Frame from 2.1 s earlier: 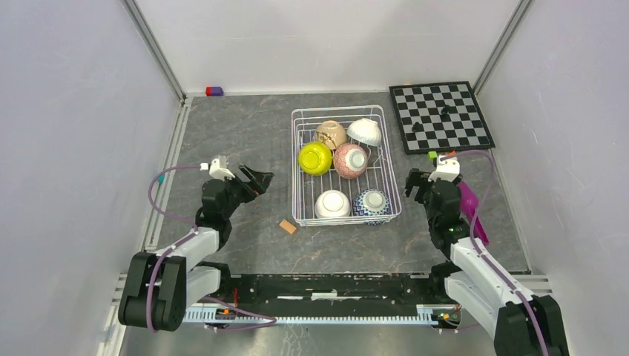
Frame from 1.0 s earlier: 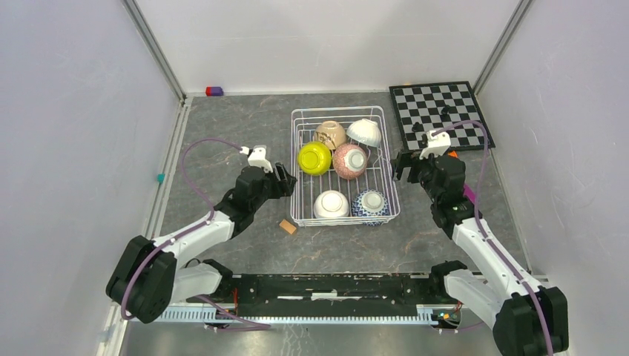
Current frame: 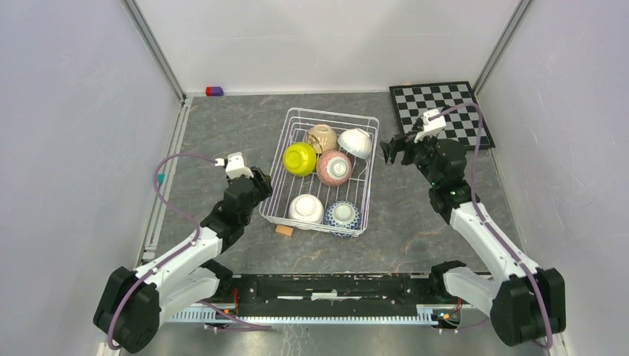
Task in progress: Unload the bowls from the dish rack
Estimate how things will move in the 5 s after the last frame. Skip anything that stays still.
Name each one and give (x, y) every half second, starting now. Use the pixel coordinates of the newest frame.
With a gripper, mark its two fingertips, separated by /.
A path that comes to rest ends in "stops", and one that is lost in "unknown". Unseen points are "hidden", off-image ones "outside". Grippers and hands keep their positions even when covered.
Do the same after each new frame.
plain white bowl: (356, 143) (356, 143) (356, 143) (356, 143) (356, 143) (356, 143) (356, 143) hidden hidden (408, 139) (397, 155)
robot's right gripper: (381, 141)/(407, 133) (358, 137)/(382, 119) (341, 149)/(356, 123) (344, 153)/(351, 127) (349, 153)/(358, 128) (353, 155)/(365, 133) (355, 152)/(366, 133) (367, 135)/(384, 116) (373, 138)/(394, 125) (403, 144)/(422, 146) (395, 159)/(406, 164)

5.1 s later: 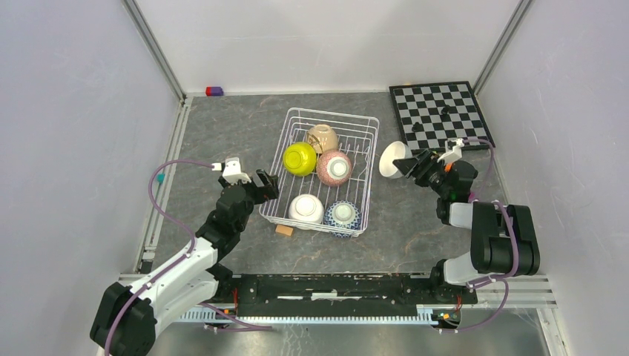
plain white bowl: (394, 159) (400, 170) (412, 174) stops
robot's left gripper: (251, 179)/(275, 175) (251, 179)/(275, 175) (250, 179)/(275, 175) (248, 179)/(272, 174) (248, 180)/(272, 175) (248, 180)/(272, 175) (248, 180)/(273, 175) (249, 181)/(273, 176) (232, 187)/(254, 174) (225, 192)/(245, 176) (224, 192)/(244, 176)
robot's right gripper: (395, 161)/(407, 166) (395, 172)/(412, 179) (409, 173)/(430, 183) (432, 158)/(456, 171) (426, 136)/(449, 146) (393, 139)/(418, 140) (334, 155)/(360, 141) (317, 172)/(339, 154) stops

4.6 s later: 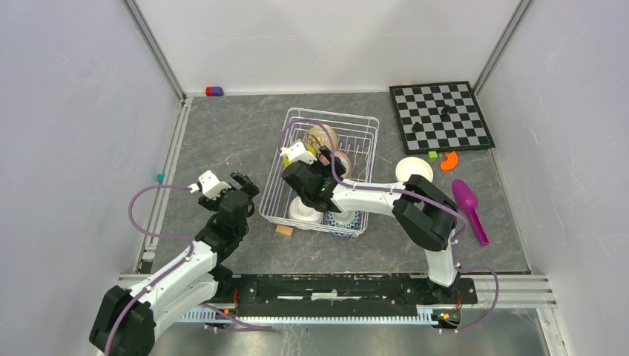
pink bowl with patterned interior: (335, 167) (335, 167) (336, 167) (338, 163) (340, 157) hidden hidden hidden hidden (356, 151) (338, 157)
robot's left gripper: (224, 192)/(245, 176) (224, 191)/(244, 176) (224, 191)/(244, 176) (224, 191)/(244, 175) (224, 191)/(244, 175) (224, 190)/(243, 175) (227, 190)/(247, 175) (248, 182)/(270, 177) (259, 173)/(281, 170) (279, 169)/(299, 169) (297, 164)/(312, 164)
robot's right gripper: (318, 170)/(339, 157) (316, 170)/(337, 157) (312, 169)/(334, 158) (319, 171)/(340, 162) (332, 171)/(351, 163) (332, 168)/(352, 159) (339, 166)/(360, 157) (343, 163)/(363, 156) (345, 166)/(364, 158) (346, 166)/(365, 157) (325, 171)/(340, 160)

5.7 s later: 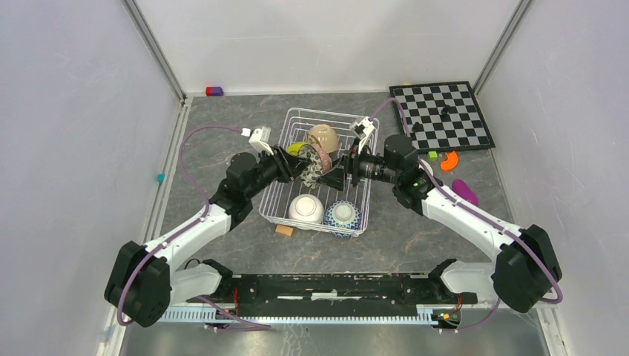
pink bowl with patterned interior: (316, 164) (307, 162) (255, 155) (233, 161) (233, 172) (234, 180) (234, 180) hidden hidden hidden hidden
robot's left gripper: (305, 160)/(310, 160) (296, 162)/(296, 162) (238, 164)/(238, 164) (221, 181)/(221, 181) (226, 193)/(226, 193) (223, 194)/(232, 171) (242, 179)/(259, 161) (257, 192)/(274, 180) (262, 195)/(278, 185) stops
robot's right gripper: (318, 178)/(327, 167) (321, 174)/(338, 162) (339, 164)/(361, 153) (346, 175)/(368, 164) (345, 176)/(366, 163) (337, 178)/(357, 169) (313, 184)/(332, 183) (296, 169)/(315, 170) (297, 165)/(318, 167) (289, 165)/(309, 167) (289, 162)/(300, 161)

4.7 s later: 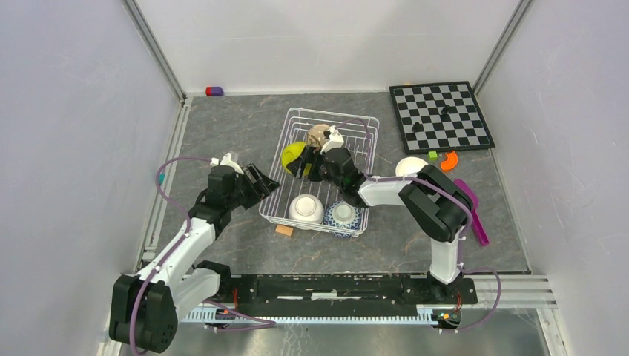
yellow-green bowl: (297, 158) (288, 157) (297, 147) (336, 163) (380, 187) (417, 208) (418, 212) (413, 210) stops
robot's left gripper: (264, 194)/(278, 184) (264, 193)/(278, 184) (249, 189)/(266, 178) (247, 193)/(264, 181) (248, 195)/(266, 183) (252, 197)/(270, 186) (251, 196)/(269, 185) (249, 195)/(267, 184) (252, 179)/(270, 168) (269, 163)/(287, 155) (293, 145)/(317, 140)
robot's right gripper: (288, 165)/(306, 165) (285, 160)/(288, 159) (287, 157)/(287, 156) (322, 161)/(323, 160) (373, 178)/(374, 178) (395, 216)/(397, 216) (397, 217)/(399, 216) (390, 204)/(415, 202) (378, 188)/(407, 179) (356, 189)/(382, 174) (360, 189)/(385, 175)

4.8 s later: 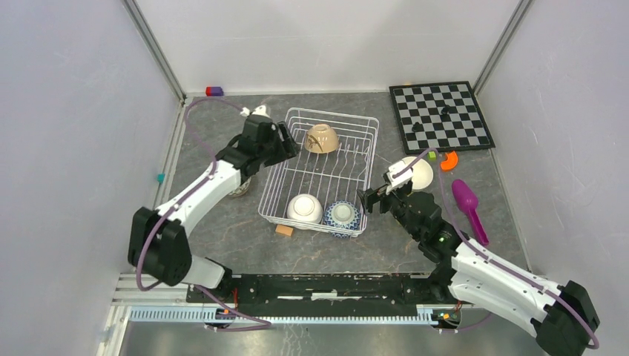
tan bowl: (321, 139) (321, 139) (321, 139) (321, 139) (321, 139) (321, 138) (314, 132) (305, 125) (307, 122) (307, 129) (320, 145)
robot's left gripper: (282, 155)/(299, 148) (300, 117)/(325, 124) (309, 131)/(322, 151) (315, 130)/(322, 154) (321, 131)/(322, 151) (317, 128)/(322, 146) (308, 118)/(320, 133) (295, 122)/(312, 129) (299, 128)/(314, 127) (294, 131)/(308, 130) (305, 149)/(317, 148)
robot's right gripper: (358, 189)/(384, 174) (362, 187)/(389, 172) (361, 187)/(387, 172) (360, 188)/(385, 173) (359, 189)/(385, 174) (359, 189)/(385, 174) (360, 188)/(385, 173) (360, 188)/(386, 173) (359, 191)/(384, 177) (357, 189)/(379, 177) (341, 175)/(359, 166)

